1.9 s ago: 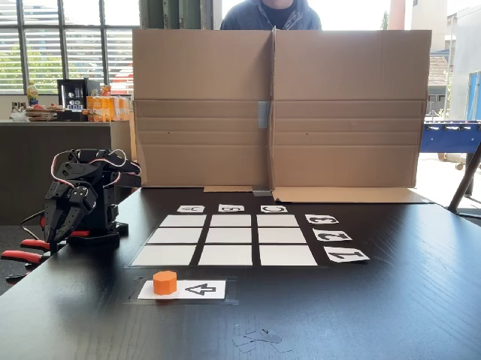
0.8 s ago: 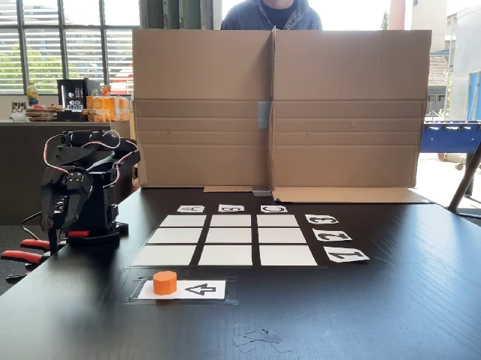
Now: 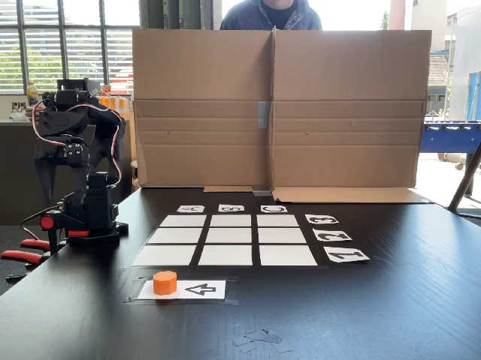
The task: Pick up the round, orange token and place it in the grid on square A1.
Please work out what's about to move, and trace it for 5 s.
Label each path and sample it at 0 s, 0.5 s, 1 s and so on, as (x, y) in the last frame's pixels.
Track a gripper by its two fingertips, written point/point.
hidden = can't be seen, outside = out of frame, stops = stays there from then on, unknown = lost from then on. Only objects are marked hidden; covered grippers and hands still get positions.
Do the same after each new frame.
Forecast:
black robot gripper: (50, 206)/(81, 201) (80, 218)/(105, 213) (106, 233)/(139, 227) (121, 251)/(158, 240) (133, 266)/(175, 252) (139, 274)/(182, 257) (146, 281)/(189, 263) (150, 288)/(193, 268) (149, 290)/(187, 275) (148, 293)/(180, 282) (146, 287)/(174, 280)

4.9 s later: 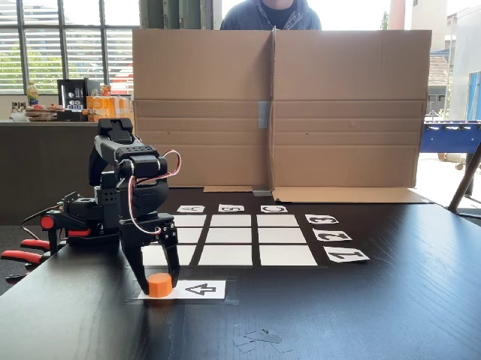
orange token: (159, 285) (156, 249) (152, 214) (149, 185) (148, 203) (149, 225) (154, 237) (158, 244) (160, 248) stops
black robot gripper: (147, 295)/(174, 287) (143, 258)/(171, 252) (139, 222)/(167, 217) (136, 192)/(163, 188) (137, 210)/(159, 205) (139, 232)/(159, 227) (144, 245)/(164, 239) (149, 252)/(168, 245) (151, 256)/(170, 248) (152, 257)/(172, 249) (153, 258)/(181, 246)

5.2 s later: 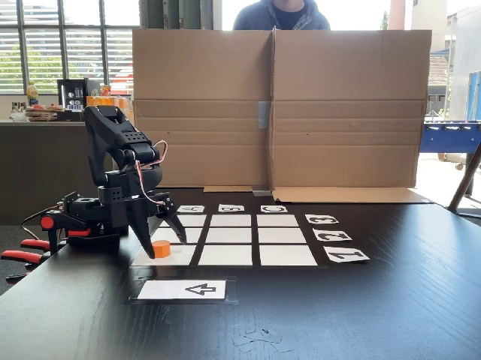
black robot gripper: (153, 259)/(185, 244) (144, 232)/(184, 220) (98, 196)/(142, 188) (79, 209)/(110, 205) (60, 223)/(78, 222) (52, 243)/(60, 241) (46, 244)/(52, 245) stops

